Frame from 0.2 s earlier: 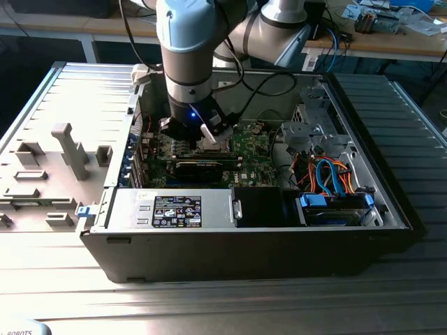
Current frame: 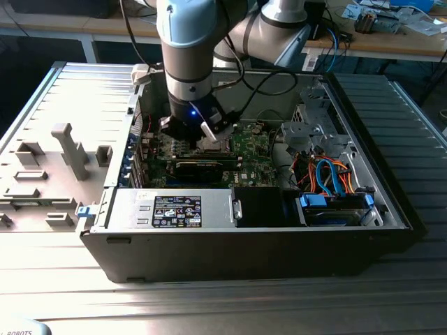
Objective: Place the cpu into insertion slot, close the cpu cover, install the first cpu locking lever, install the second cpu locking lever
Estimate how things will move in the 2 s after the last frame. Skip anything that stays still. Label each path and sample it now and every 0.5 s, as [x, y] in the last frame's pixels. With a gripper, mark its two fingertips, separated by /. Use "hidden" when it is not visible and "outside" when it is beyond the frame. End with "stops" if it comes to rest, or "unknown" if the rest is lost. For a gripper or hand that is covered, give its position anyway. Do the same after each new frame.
cpu chip: [193, 144] [198, 148] [202, 150] [206, 148] [210, 146]
gripper: [194, 147]/[194, 147] [196, 152]/[196, 152] [202, 154]/[202, 154] [205, 150]/[205, 150] [210, 149]/[210, 149]

